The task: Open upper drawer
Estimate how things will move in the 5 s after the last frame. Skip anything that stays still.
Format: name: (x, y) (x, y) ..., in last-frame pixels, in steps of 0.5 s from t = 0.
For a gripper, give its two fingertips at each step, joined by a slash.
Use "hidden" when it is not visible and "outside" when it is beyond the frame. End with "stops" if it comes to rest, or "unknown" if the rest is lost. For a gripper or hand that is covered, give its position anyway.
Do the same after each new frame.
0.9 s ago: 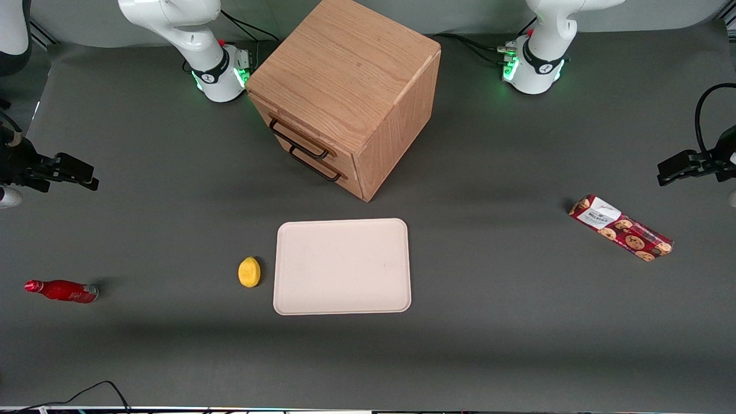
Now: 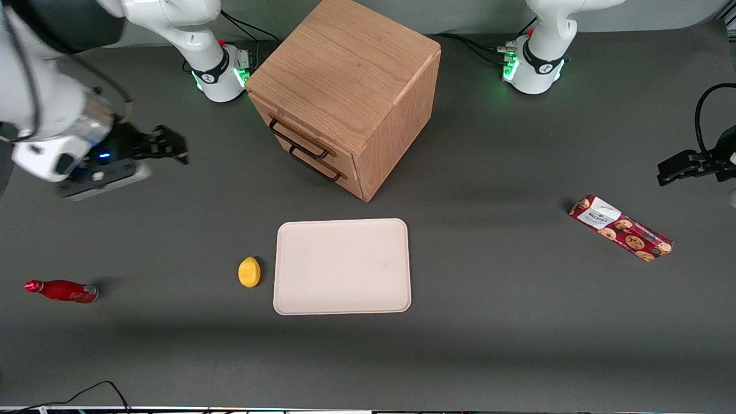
upper wooden drawer: (340, 98) (340, 98) (340, 98) (340, 98) (340, 98) (340, 98) (340, 98) (339, 99) (334, 105) (325, 115) (316, 125)
gripper: (143, 175)/(185, 161) (216, 170)/(247, 141) (266, 167)/(292, 138) (276, 171)/(301, 144) (279, 173)/(303, 146) (282, 174)/(305, 148) (284, 177)/(307, 151) (285, 179)/(307, 153) (281, 183)/(303, 158) (271, 191)/(295, 167) (258, 201)/(283, 178)

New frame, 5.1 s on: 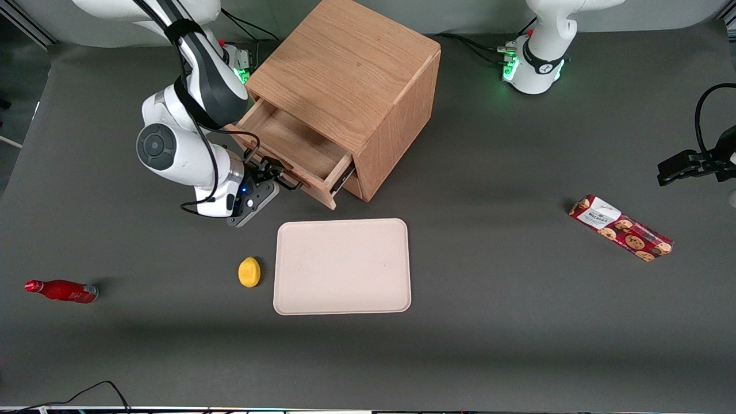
upper wooden drawer: (315, 127) (308, 135) (302, 143) (295, 150) (290, 156) (286, 162) (281, 166) stops
gripper: (257, 202)/(282, 179) (244, 211)/(271, 188) (234, 220)/(262, 198) (224, 227)/(252, 206) (217, 233)/(246, 212) (210, 242)/(239, 221) (203, 249)/(233, 228) (203, 249)/(232, 229) (194, 248)/(225, 227) (142, 238)/(178, 219) (51, 207)/(93, 202)

